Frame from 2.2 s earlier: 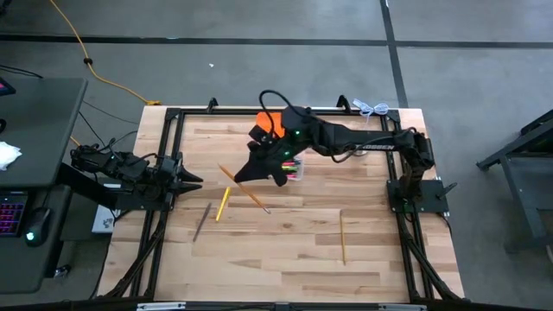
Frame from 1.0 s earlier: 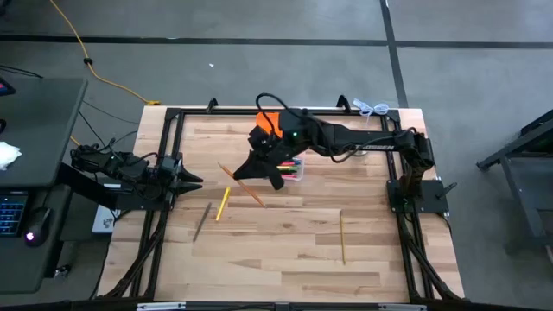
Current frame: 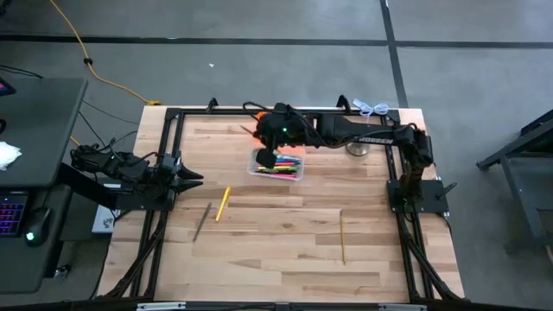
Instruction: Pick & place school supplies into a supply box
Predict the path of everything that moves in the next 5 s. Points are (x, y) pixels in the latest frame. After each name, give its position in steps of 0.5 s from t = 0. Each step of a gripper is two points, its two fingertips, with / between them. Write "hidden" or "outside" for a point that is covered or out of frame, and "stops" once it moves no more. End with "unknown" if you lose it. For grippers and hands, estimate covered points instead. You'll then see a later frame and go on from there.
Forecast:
orange pencil: (264, 143) (268, 141) (271, 146) (275, 151) (276, 154) (276, 154) (276, 154) (277, 159) stops
robot's right gripper: (254, 135)/(254, 135) (261, 136)/(261, 136) (264, 138)/(264, 138) (264, 146)/(264, 146) (266, 150)/(266, 150) (267, 149)/(267, 149) (265, 150)/(265, 150) (267, 156)/(267, 156) (268, 153)/(268, 153) (268, 157)/(268, 156) (266, 158)/(267, 153)

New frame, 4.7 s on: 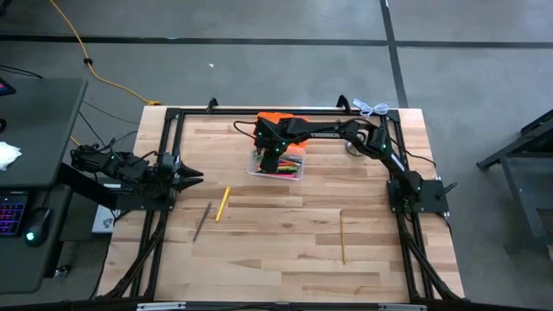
robot's right gripper: (266, 157)/(267, 155) (265, 156)/(267, 150) (278, 158)/(281, 152) (284, 171)/(288, 164) (296, 187)/(300, 180) (301, 198)/(306, 191) (310, 202)/(317, 196) (318, 207)/(328, 200) (321, 216)/(331, 209) (321, 216)/(331, 209) (348, 216)/(358, 212)

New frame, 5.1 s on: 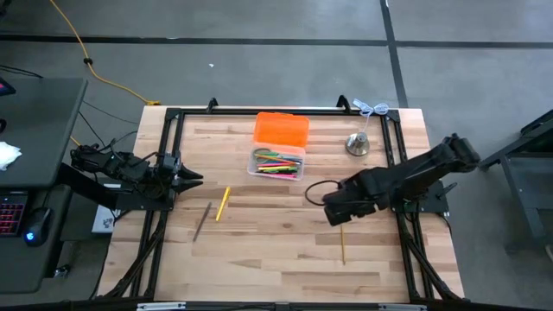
robot's right gripper: (348, 217)/(358, 214) (340, 227)/(351, 225) (338, 226)/(348, 225) (330, 224)/(340, 223) (333, 228)/(342, 227) (336, 225)/(346, 225) (337, 228)/(347, 227) (337, 226)/(347, 225) (337, 226)/(347, 225) (337, 226)/(347, 225) (341, 224)/(351, 223)

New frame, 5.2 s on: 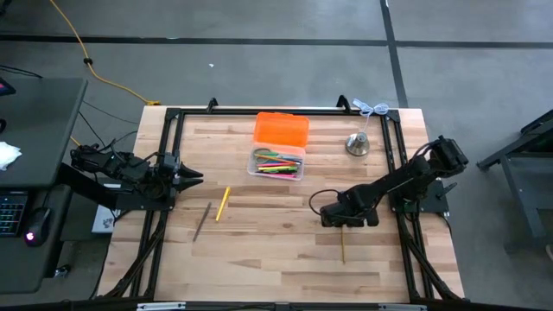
yellow-orange pencil: (343, 238) (347, 238) (350, 236) (342, 229) (325, 212) (310, 189) (297, 172) (283, 154) (279, 145) (274, 155) (276, 153)
robot's right gripper: (342, 222)/(351, 222) (347, 221)/(351, 221) (350, 222)/(351, 222) (341, 220)/(341, 220) (321, 198)/(321, 198) (308, 173)/(308, 173) (297, 162)/(297, 162) (277, 143)/(277, 143) (273, 135)/(273, 135) (267, 146)/(267, 146) (268, 144)/(268, 144)

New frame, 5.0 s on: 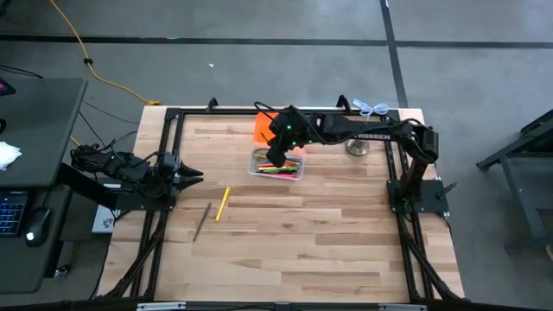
yellow-orange pencil: (276, 153) (279, 153) (277, 156) (278, 162) (280, 163) (280, 163) (280, 163) (281, 163) (281, 163) hidden (281, 163)
robot's left gripper: (203, 173)/(203, 179) (203, 173)/(203, 179) (203, 172)/(203, 178) (203, 171)/(203, 177) (203, 170)/(203, 176) (203, 170)/(203, 176) (203, 170)/(203, 175) (209, 182)/(208, 187) (215, 196)/(216, 200) (219, 202)/(221, 206) (221, 203)/(224, 207)
robot's right gripper: (268, 144)/(268, 144) (268, 144)/(268, 144) (264, 150)/(264, 150) (268, 158)/(268, 158) (269, 163)/(269, 163) (268, 164)/(268, 163) (267, 164)/(268, 159) (252, 158)/(253, 152) (253, 178)/(253, 171) (269, 198)/(270, 191) (272, 194)/(273, 186)

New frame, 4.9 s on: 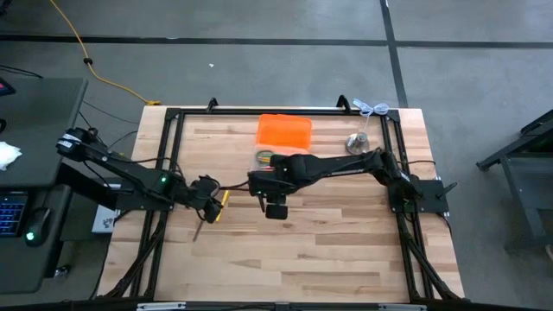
yellow marker: (223, 204) (223, 204) (223, 204) (223, 204) (223, 204) (224, 203) (224, 202) (225, 203) (226, 200) (229, 193) hidden
robot's left gripper: (221, 203)/(224, 207) (220, 203)/(224, 206) (221, 200)/(224, 204) (222, 199)/(225, 202) (221, 200)/(225, 203) (223, 199)/(227, 203) (223, 196)/(227, 199) (225, 197)/(229, 200) (231, 195)/(232, 196) (235, 191)/(236, 193) (232, 174)/(233, 176)
robot's right gripper: (272, 195)/(272, 187) (276, 188)/(278, 181) (290, 185)/(293, 178) (315, 174)/(317, 168) (334, 172)/(334, 167) stops

